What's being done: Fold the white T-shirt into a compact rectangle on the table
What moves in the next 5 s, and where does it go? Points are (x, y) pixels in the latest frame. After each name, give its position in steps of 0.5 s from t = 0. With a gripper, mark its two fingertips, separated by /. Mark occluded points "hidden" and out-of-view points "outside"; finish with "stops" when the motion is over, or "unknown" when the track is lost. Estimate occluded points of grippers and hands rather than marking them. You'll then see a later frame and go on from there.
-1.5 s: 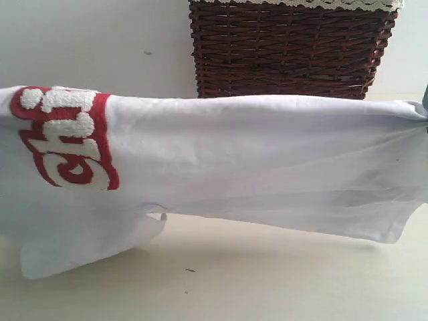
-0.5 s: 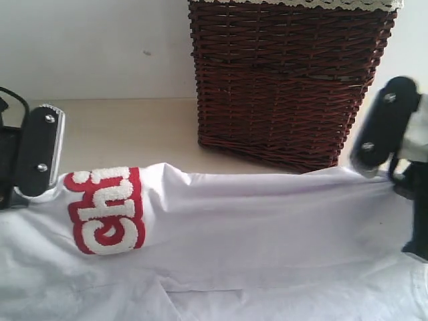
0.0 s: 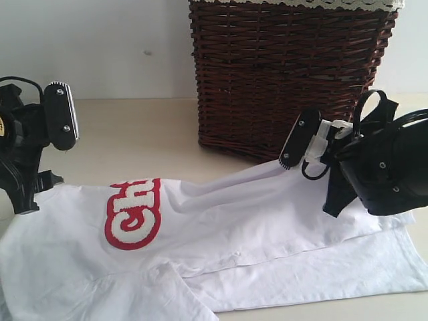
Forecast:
robot's left gripper: (54, 134)/(60, 180) (50, 124)/(64, 169) (66, 136)/(81, 180) (72, 152)/(85, 198) (73, 151)/(86, 197) (74, 151)/(89, 196) (76, 157)/(88, 190) (74, 162)/(86, 195) stops
robot's right gripper: (349, 156)/(353, 149) (336, 177)/(371, 124) (350, 232)/(346, 199) (339, 233)/(337, 201) (341, 247)/(340, 214) (342, 254)/(334, 223) (349, 238)/(344, 211) (356, 250)/(348, 214) (354, 243)/(349, 209) (353, 218)/(353, 217) (377, 220)/(377, 218)

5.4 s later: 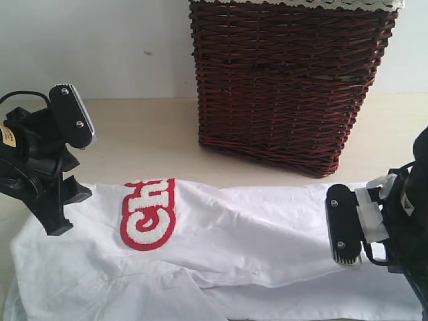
white T-shirt with red lettering: (211, 257) (211, 257) (211, 257) (211, 257) (212, 257) (215, 255) (217, 253) stops
robot's left gripper: (76, 163)/(88, 196) (81, 180)/(94, 211) (128, 306)/outside outside outside outside (110, 198)/(113, 215) (131, 243)/(132, 244) (114, 222)/(115, 223) (87, 169)/(98, 176) (5, 221)/(42, 212)
robot's right gripper: (393, 268)/(393, 266) (396, 283)/(387, 218) (353, 214)/(354, 213) (343, 204)/(344, 203) (341, 205)/(342, 204) (337, 204)/(338, 203) (329, 208)/(330, 207) (325, 205)/(326, 204) (325, 205)/(326, 204) (325, 205)/(326, 204) (319, 209)/(320, 208)

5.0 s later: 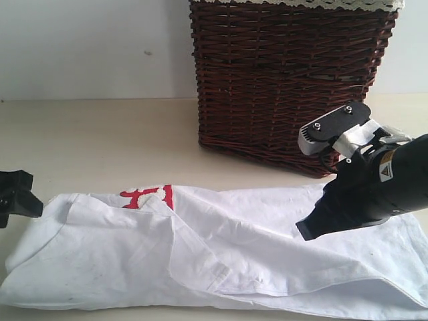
white T-shirt with red lettering: (218, 252) (218, 252) (222, 253) (182, 235) (224, 224) (267, 244) (267, 244) (266, 242) (250, 238) stops
robot's left gripper: (5, 221)/(42, 212) (22, 270)/(58, 257) (74, 268)/(78, 266) (4, 208)/(8, 205) (151, 138)/(155, 135) (271, 180)/(306, 172) (202, 239)/(223, 247) (175, 290)/(195, 296) (149, 272)/(168, 277) (113, 232)/(117, 234) (39, 254)/(39, 254)
robot's right gripper: (319, 209)/(320, 208) (320, 213)/(321, 212) (320, 213)/(321, 213) (404, 181)/(406, 180) (404, 178)/(405, 177) (399, 190)/(401, 189) (344, 205)/(346, 205) (320, 259)/(321, 259) (312, 246)/(314, 246) (354, 197)/(355, 197) outside

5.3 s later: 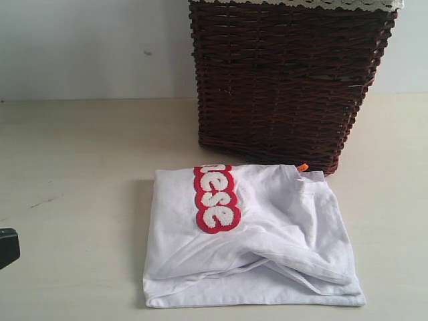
robot's left gripper: (19, 242)/(19, 243) (1, 229)/(2, 229) outside outside outside outside stops

